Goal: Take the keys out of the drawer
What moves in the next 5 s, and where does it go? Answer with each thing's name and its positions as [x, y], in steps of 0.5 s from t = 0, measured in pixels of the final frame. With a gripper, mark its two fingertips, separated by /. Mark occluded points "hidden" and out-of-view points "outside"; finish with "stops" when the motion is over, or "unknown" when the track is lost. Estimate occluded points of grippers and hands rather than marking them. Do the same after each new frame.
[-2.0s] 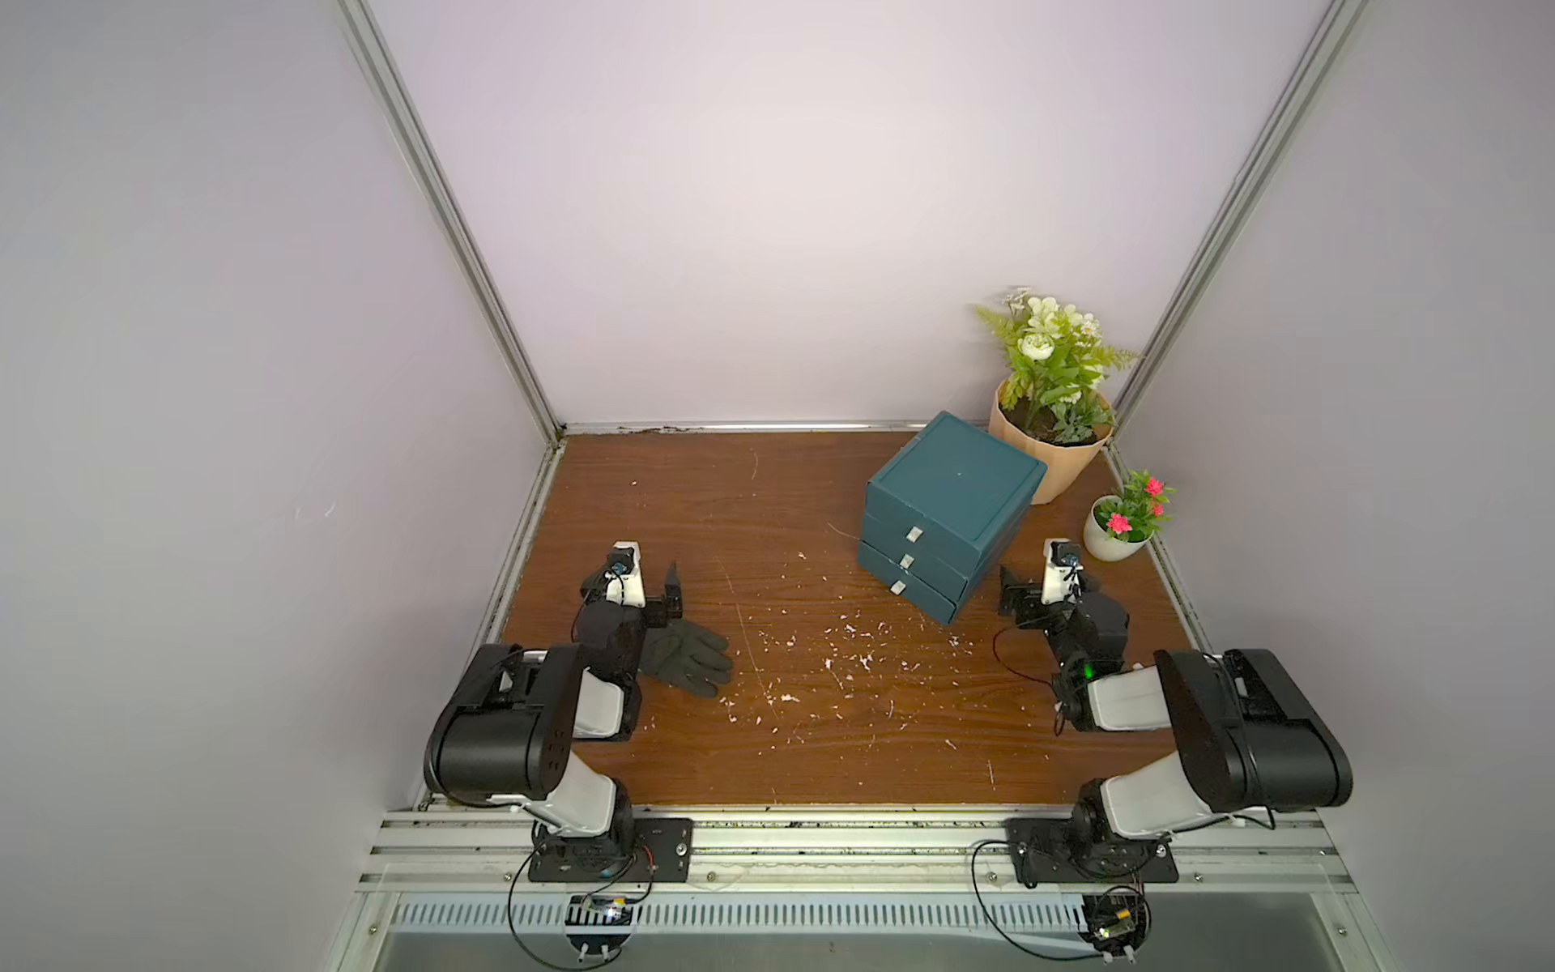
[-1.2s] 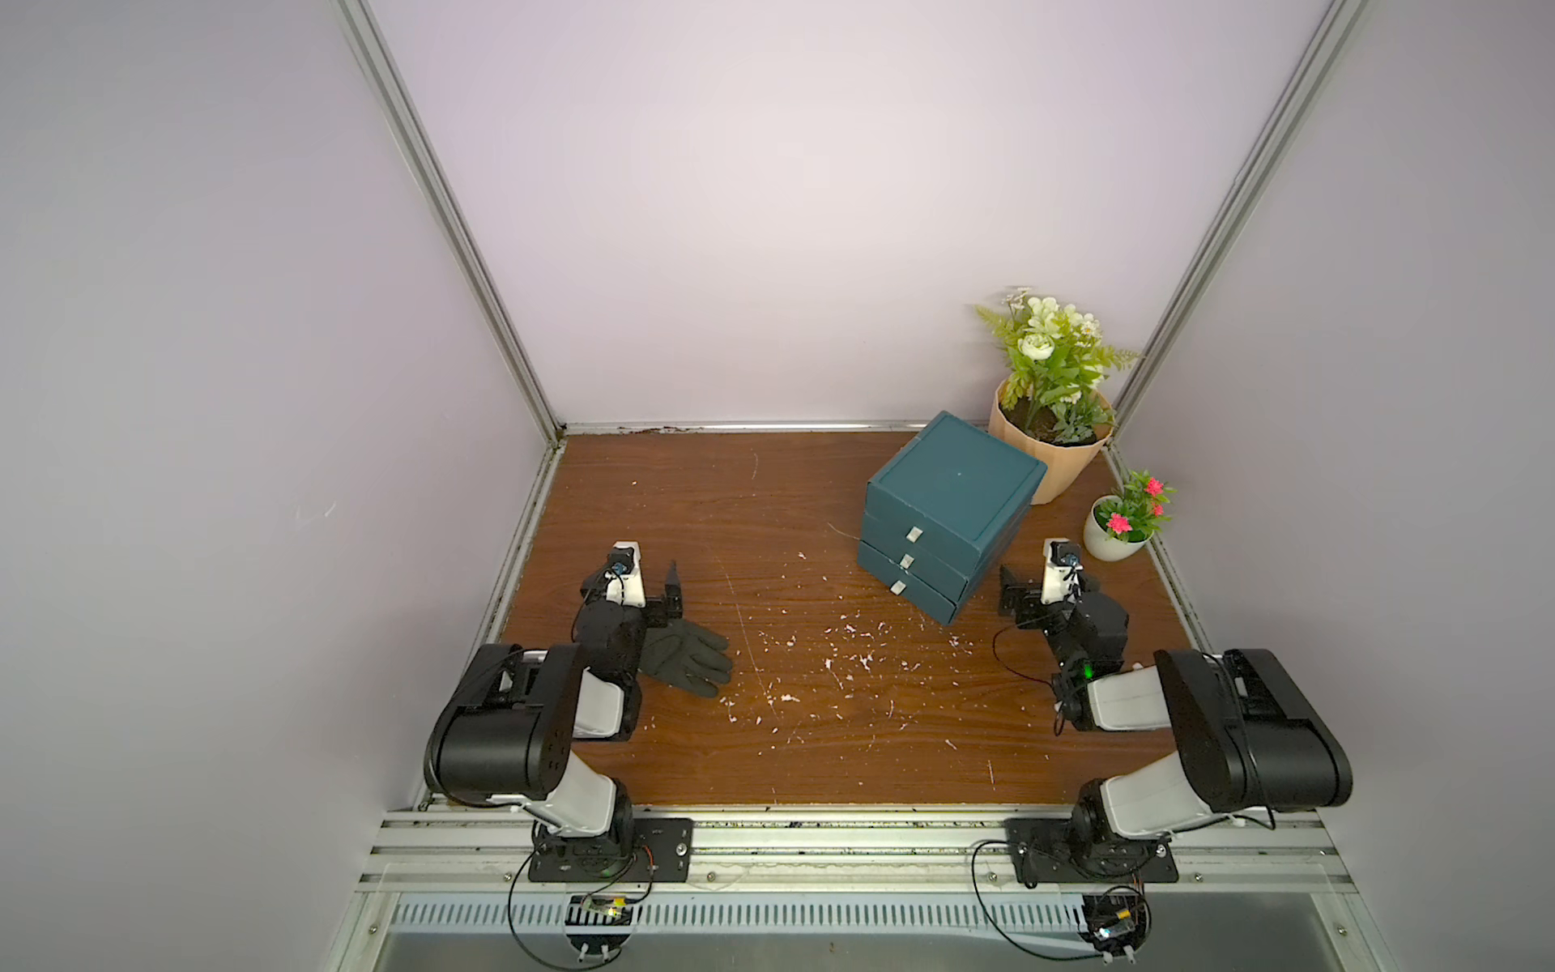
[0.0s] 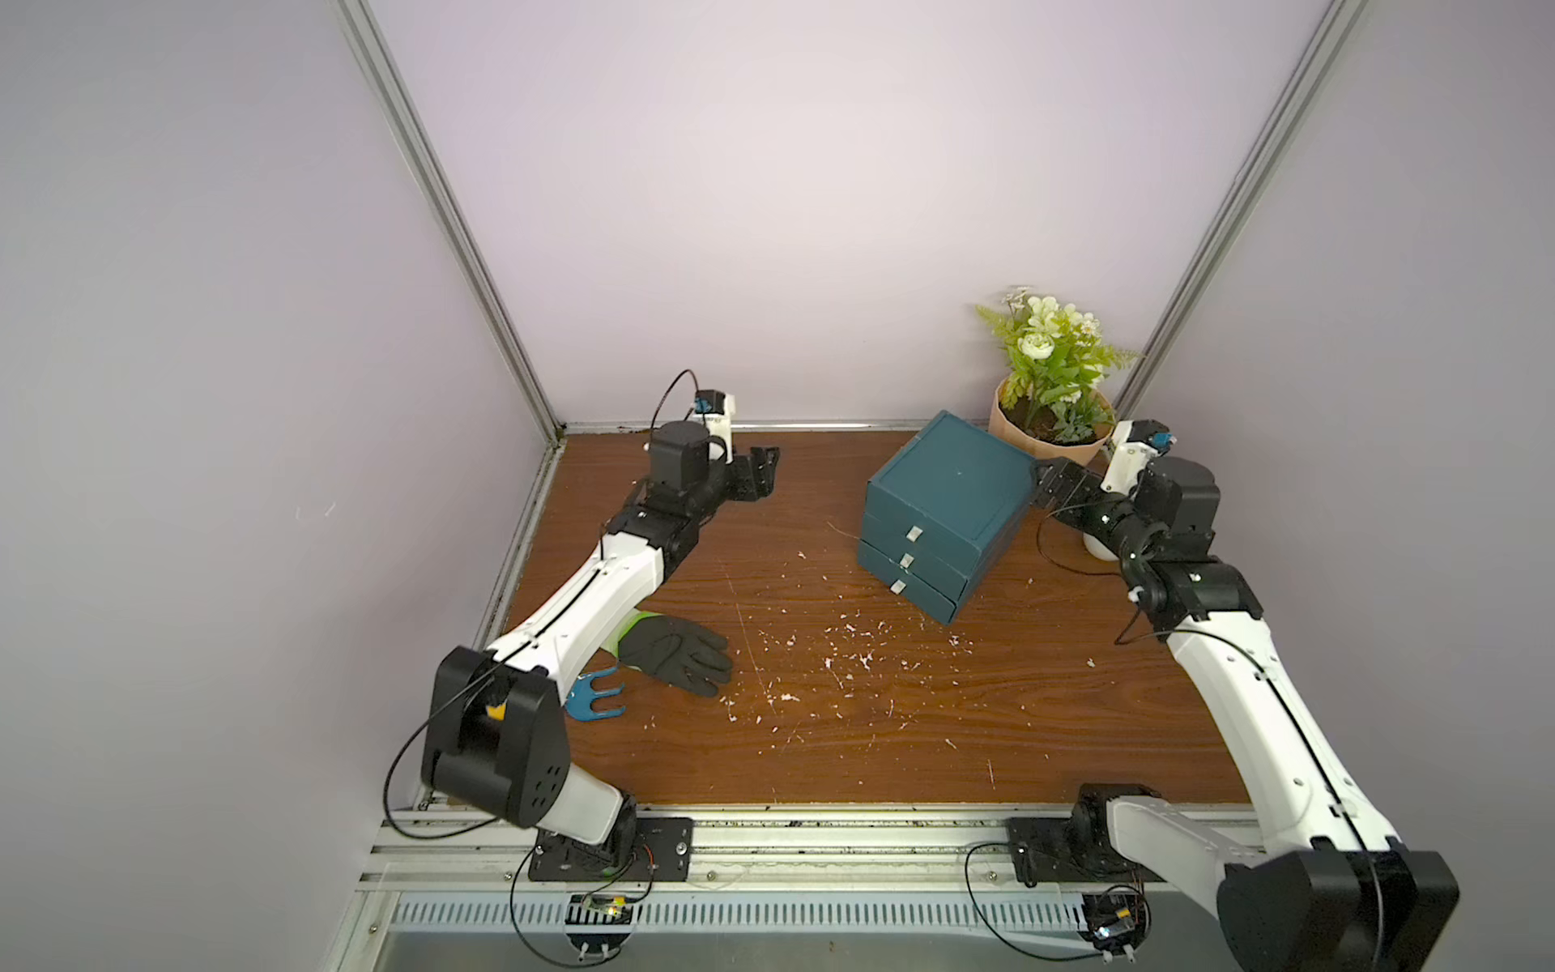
teal drawer cabinet: [948, 515] [948, 515] [948, 515] [902, 505] [861, 491] [835, 490] [815, 495] [807, 496] [794, 498] stops
teal drawer with pull tab: [950, 496] [950, 496] [950, 496] [902, 486] [861, 474] [835, 473] [815, 480] [807, 481] [794, 484] stops
robot's left gripper: [734, 450]/[773, 450] [848, 443]/[883, 444] [859, 464]/[890, 463] [841, 478]/[871, 476] [804, 487]/[835, 481] [773, 483]/[808, 473] [756, 479]/[795, 466] [747, 476]/[788, 463] [702, 471]/[738, 445] [726, 560]/[742, 531] [765, 567]/[773, 541]
robot's right gripper: [1038, 465]/[1083, 487] [1017, 471]/[1051, 503] [985, 477]/[1014, 505] [939, 464]/[964, 483] [874, 441]/[899, 453] [849, 447]/[873, 458] [838, 462]/[864, 473] [833, 469]/[861, 480] [830, 444]/[862, 450] [855, 454]/[885, 457] [842, 488]/[867, 494]

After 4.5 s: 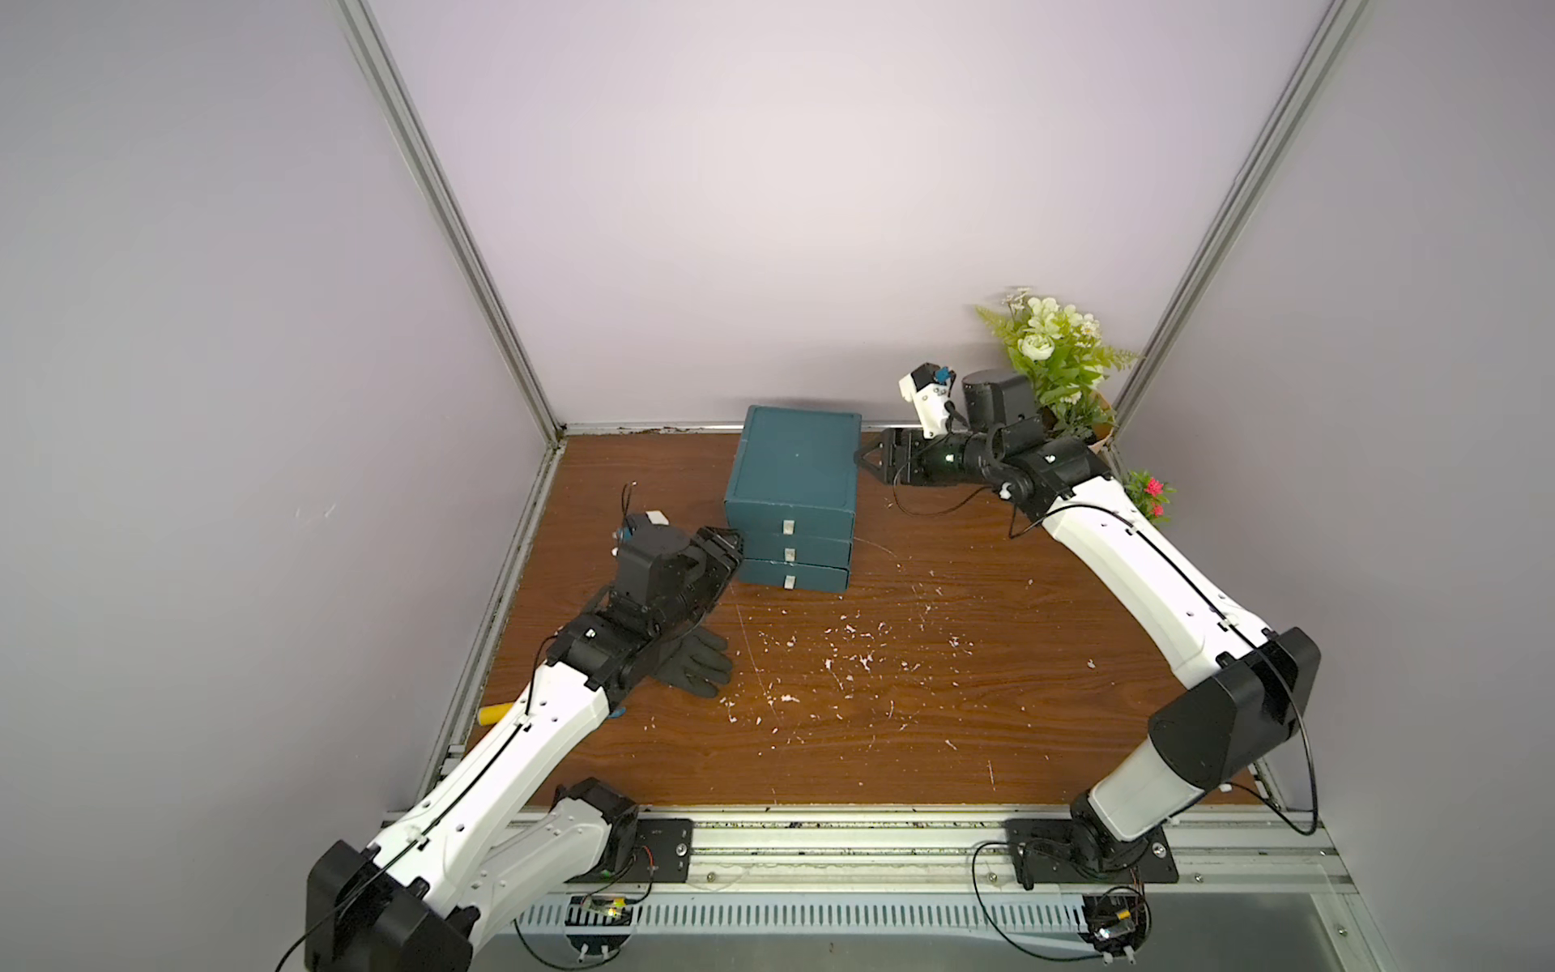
teal drawer with pull tab: [794, 484] [794, 484] [794, 484] [794, 484] [794, 484] [794, 484] [794, 487] [794, 501] [797, 522] [797, 537] [797, 549]
robot's left gripper: [726, 560]/[742, 531] [765, 567]/[773, 541] [779, 550]/[783, 530] [786, 541]/[788, 525] [788, 540]/[789, 527] [789, 534]/[790, 529] [791, 533]/[791, 532] [791, 547]/[791, 547] [796, 570]/[797, 570] [793, 593]/[793, 593] [794, 604]/[794, 603]
robot's right gripper: [855, 454]/[885, 457] [842, 488]/[867, 494] [841, 490]/[862, 495] [838, 478]/[857, 482] [831, 471]/[855, 476] [836, 478]/[863, 485] stops

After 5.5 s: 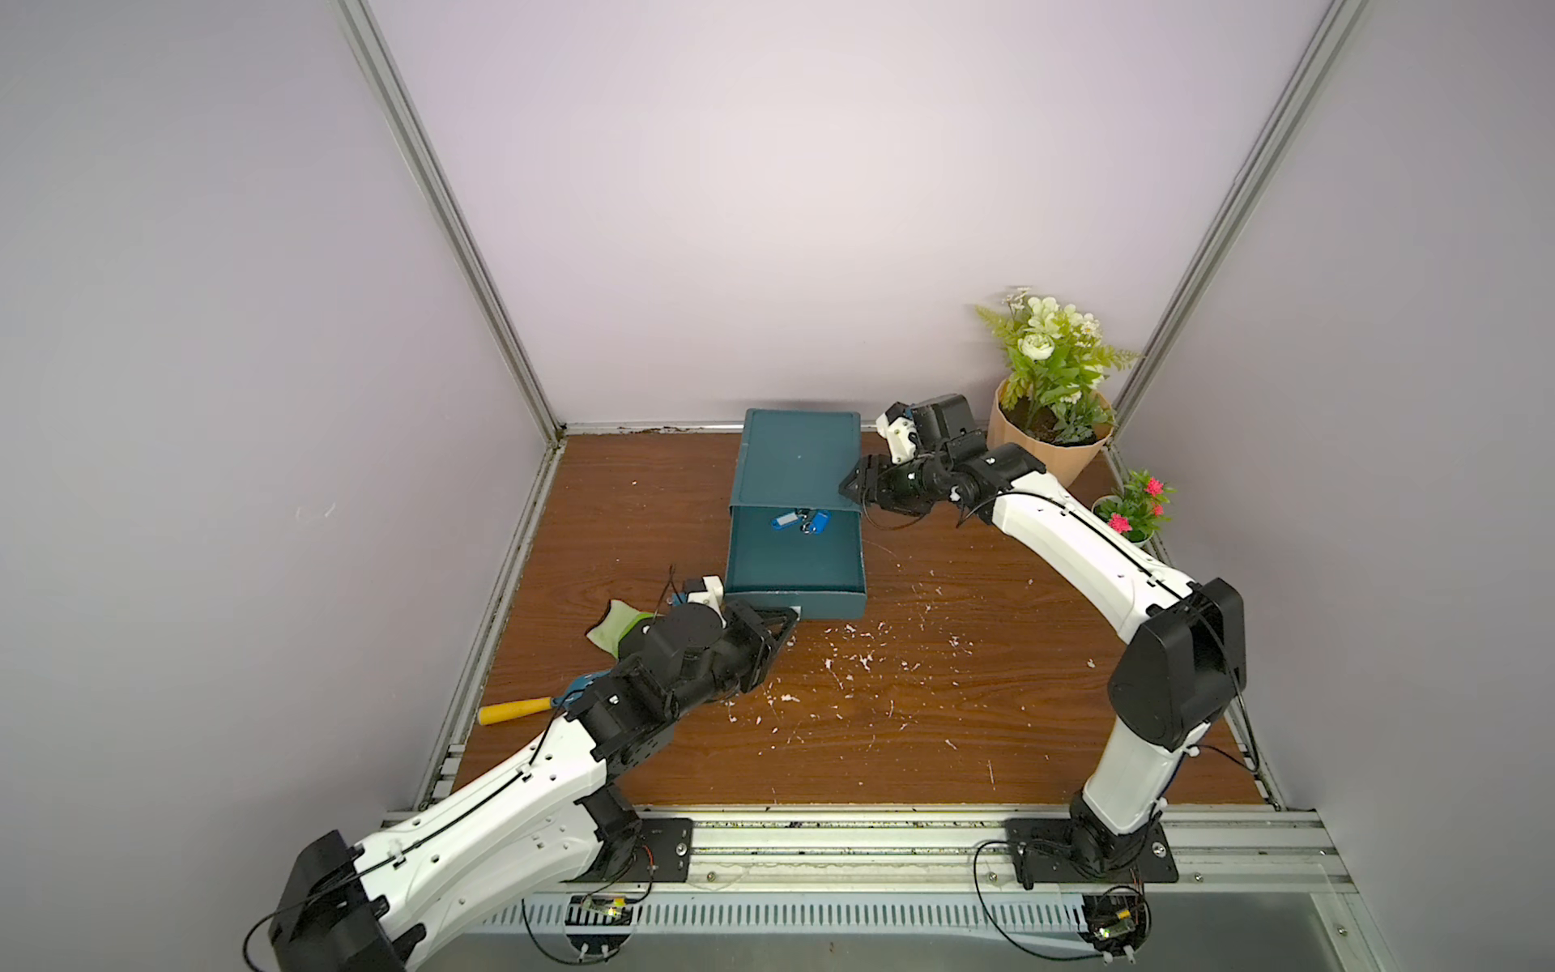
robot's left gripper: [796, 615]/[796, 615] [789, 627]/[789, 626] [790, 633]/[790, 633] [772, 626]/[779, 607] [711, 535]/[748, 512] [658, 561]/[697, 536] [667, 573]/[704, 548] stops
robot's right gripper: [839, 487]/[867, 495] [841, 490]/[869, 497] [841, 492]/[869, 499] [852, 468]/[882, 473] [807, 504]/[834, 486] [806, 545]/[825, 522] [803, 534]/[819, 514] [793, 539]/[806, 524] stops

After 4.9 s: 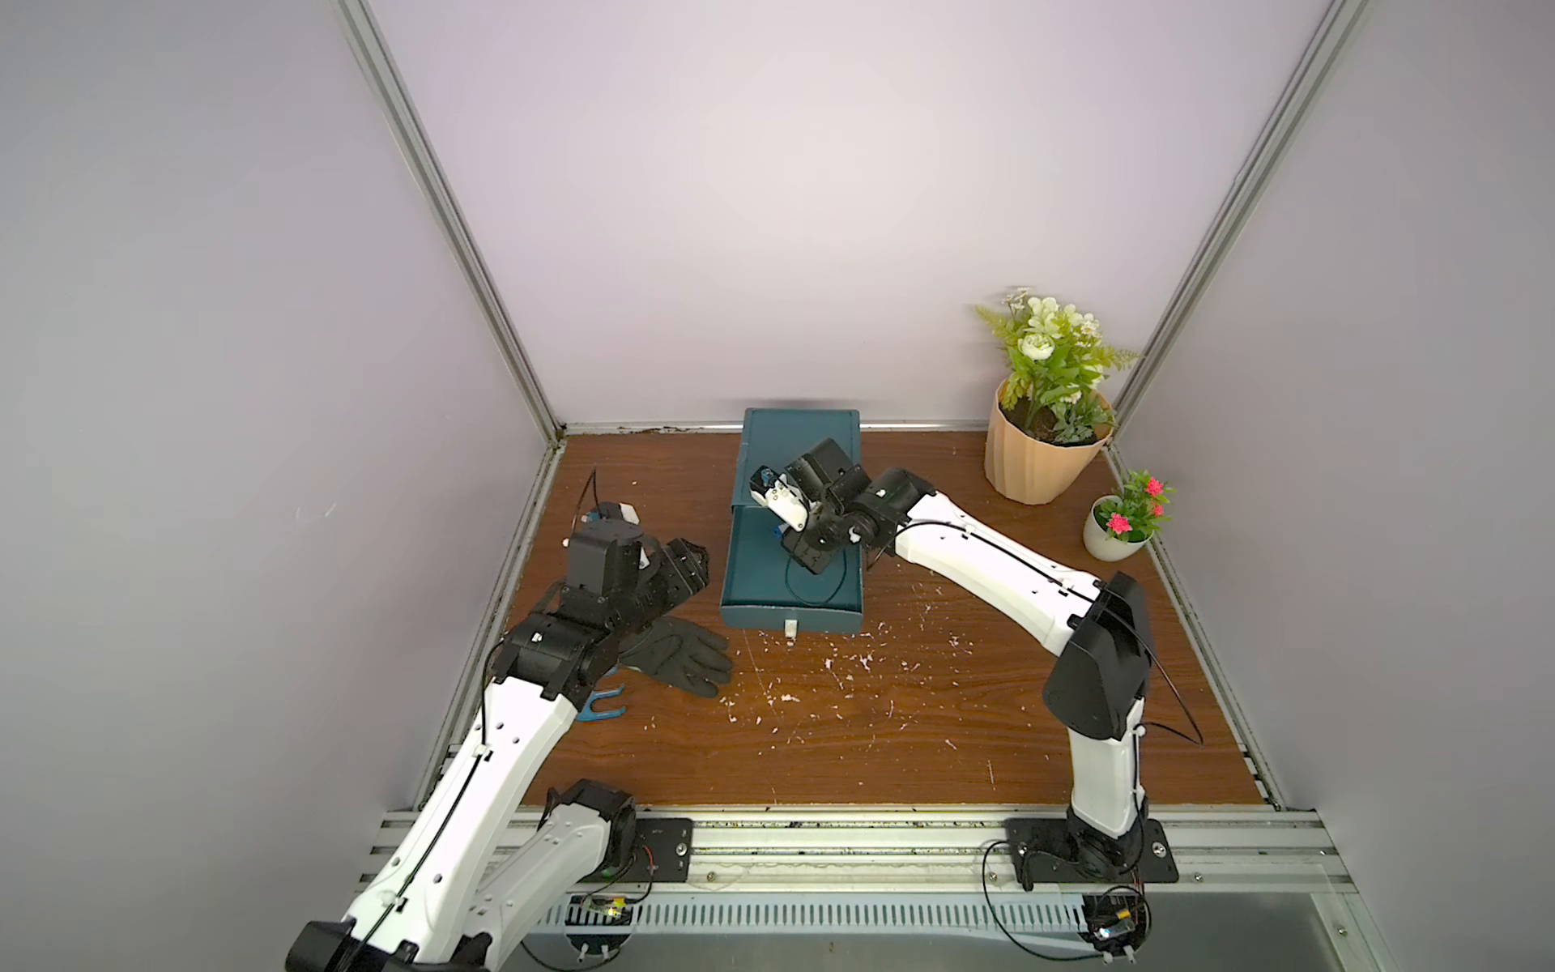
robot's left gripper: [671, 576]/[706, 551] [671, 576]/[706, 552] [671, 576]/[706, 552] [670, 569]/[706, 546] [666, 550]/[703, 528] [662, 531]/[701, 509] [671, 509]/[710, 490] [699, 489]/[737, 473] [810, 471]/[851, 470] [897, 482]/[939, 491] [921, 506]/[966, 522]
robot's right gripper: [790, 544]/[802, 529] [794, 549]/[802, 539] [795, 547]/[799, 542] [795, 546]/[796, 545] [789, 530]/[789, 530] [786, 520]/[787, 520] [799, 490]/[800, 490] [836, 492]/[836, 491] [953, 505]/[953, 505] [1011, 543]/[1012, 543] [1044, 582]/[1044, 582]

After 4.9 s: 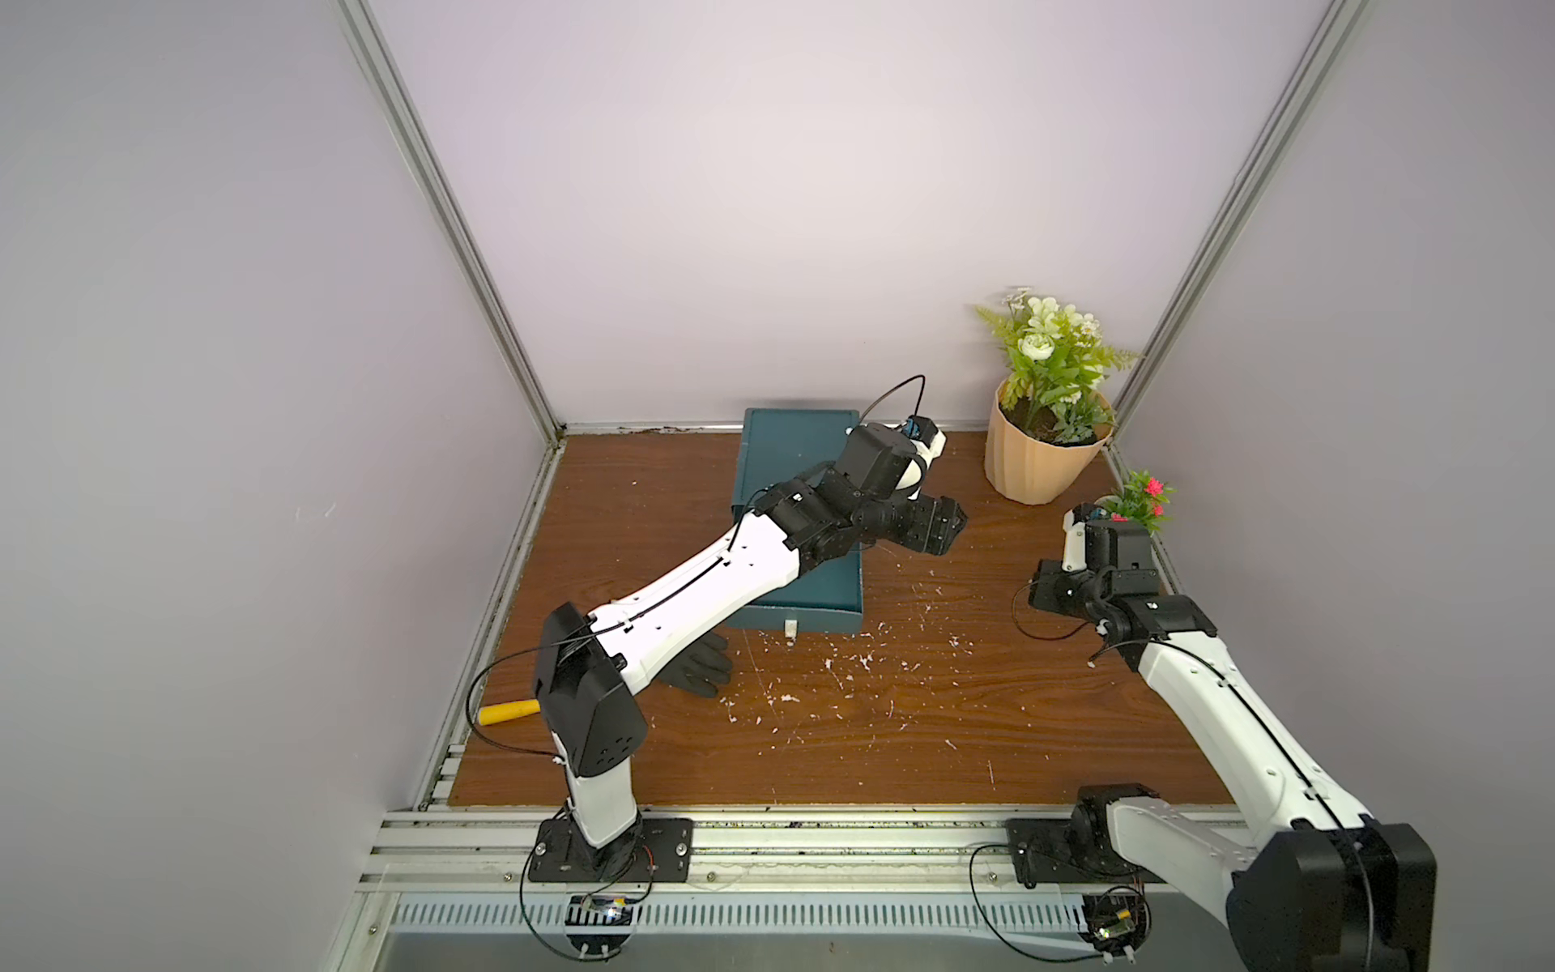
robot's left gripper: [921, 505]/[965, 519] [922, 512]/[973, 530] [924, 516]/[974, 534] [926, 515]/[975, 534] [919, 506]/[970, 525] [831, 461]/[886, 474] [744, 475]/[805, 480] [664, 525]/[714, 505] [661, 529]/[709, 507] [658, 539]/[707, 517] [655, 542]/[705, 521]
robot's right gripper: [1042, 576]/[1043, 576] [1029, 592]/[1030, 592] [1017, 594]/[1023, 595] [1017, 581]/[1032, 586] [1018, 536]/[1033, 542] [935, 460]/[950, 459] [849, 505]/[861, 493] [805, 531]/[808, 525] [791, 522]/[791, 522] stops

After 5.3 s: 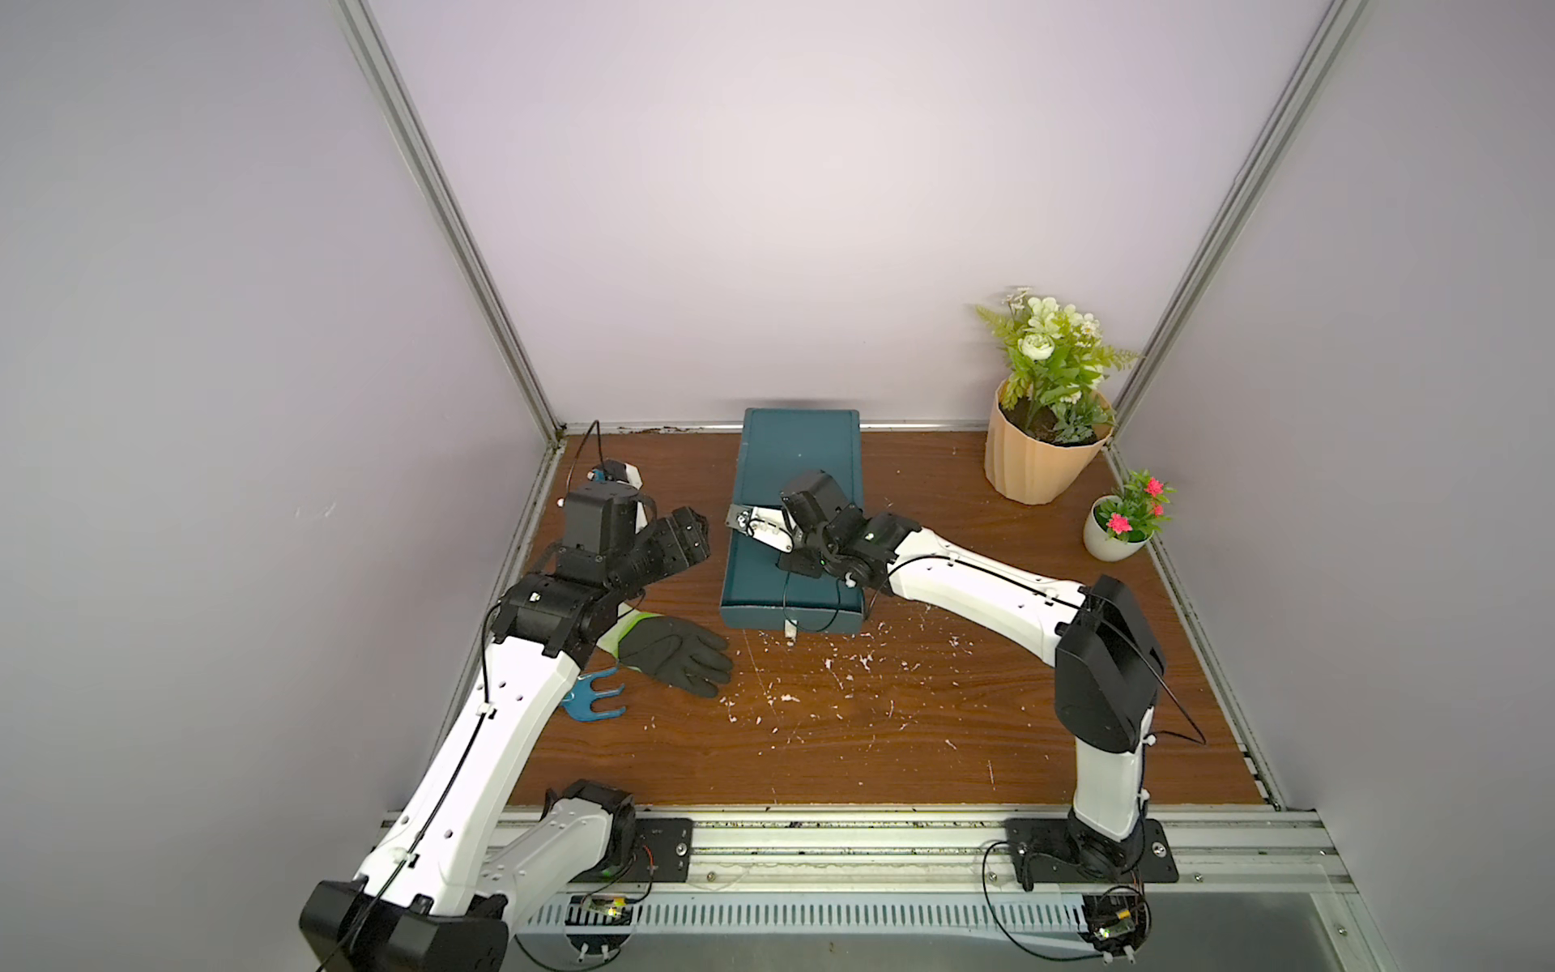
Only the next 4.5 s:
robot's left gripper: [655, 542]/[704, 521] [654, 539]/[704, 519] [656, 537]/[706, 517] [671, 527]/[723, 521] [702, 542]/[748, 584] stops
robot's right gripper: [782, 525]/[782, 525] [777, 539]/[777, 538] [773, 539]/[773, 539] [775, 534]/[780, 525] [789, 556]/[798, 546] [785, 558]/[794, 548] [783, 566]/[790, 558] stops

